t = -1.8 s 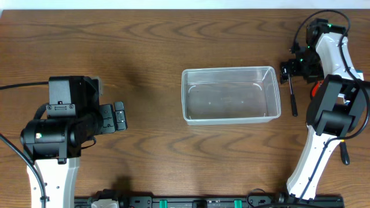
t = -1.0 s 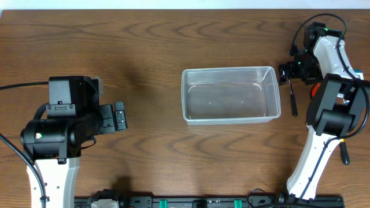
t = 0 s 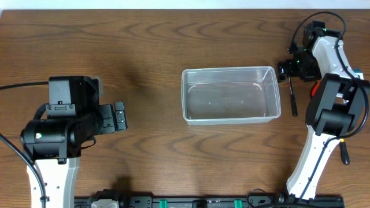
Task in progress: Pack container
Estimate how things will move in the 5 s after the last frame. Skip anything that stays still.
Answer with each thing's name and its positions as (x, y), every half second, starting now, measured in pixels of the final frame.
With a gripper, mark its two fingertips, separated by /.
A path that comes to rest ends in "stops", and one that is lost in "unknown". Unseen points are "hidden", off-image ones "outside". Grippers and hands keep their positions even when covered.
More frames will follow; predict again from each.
robot's right gripper: (280, 81)/(305, 80) (279, 81)/(303, 81) (279, 82)/(302, 81) (280, 82)/(301, 82) (286, 82)/(297, 82) (292, 74)/(296, 74) (290, 75)/(299, 74) (289, 75)/(298, 75) (288, 75)/(298, 75) (288, 75)/(298, 75) (287, 79)/(297, 79)

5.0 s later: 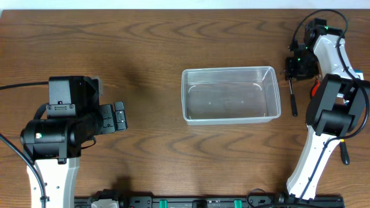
small hammer with black handle: (292, 92) (292, 92) (292, 92) (292, 92) (293, 92) (297, 88) (302, 77) (291, 67) (255, 72) (229, 79) (219, 87)
robot's right gripper: (287, 79)/(297, 79) (286, 81)/(297, 81) (286, 82)/(296, 81) (286, 82)/(296, 82) (290, 81)/(293, 81) (291, 81)/(292, 81) (299, 66)/(300, 66) (287, 50)/(288, 49) (238, 61)/(239, 60) (207, 76)/(208, 75) (207, 83)/(207, 82)

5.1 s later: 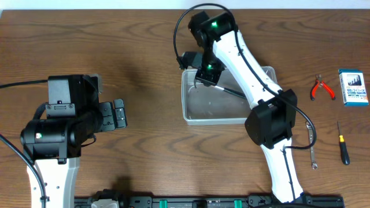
small hammer with black handle: (219, 88) (218, 97) (216, 103) stops
robot's right gripper: (207, 86)/(207, 84) (206, 95)/(207, 94) (205, 97)/(207, 94) (203, 78)/(219, 58) (274, 48)/(307, 37) (296, 93)/(330, 93) (292, 88)/(324, 89) (301, 73)/(335, 79) (300, 78)/(328, 86) (300, 78)/(327, 83) (299, 79)/(325, 85)

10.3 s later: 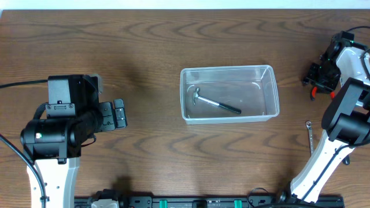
red-handled pliers: (322, 88) (321, 88) (321, 86) (314, 67) (278, 55) (244, 64) (219, 81) (214, 92) (215, 100) (215, 104) (215, 104)
robot's right gripper: (305, 85)/(318, 91) (309, 86)/(314, 89) (311, 89)/(313, 89) (308, 64)/(310, 65) (264, 54)/(266, 53) (216, 68)/(218, 66) (212, 88)/(213, 87) (209, 96)/(211, 94) (209, 102)/(213, 99) (211, 104)/(216, 99) (228, 67)/(255, 53)

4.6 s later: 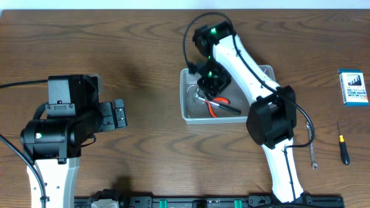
robot's right gripper: (210, 99)/(218, 93) (251, 56)/(282, 45) (325, 52)/(363, 51) (368, 65)/outside (346, 78)/outside (347, 80)/outside (347, 86)/outside (347, 87)/outside (345, 89)/outside (345, 91)/outside (343, 93)/(369, 94)

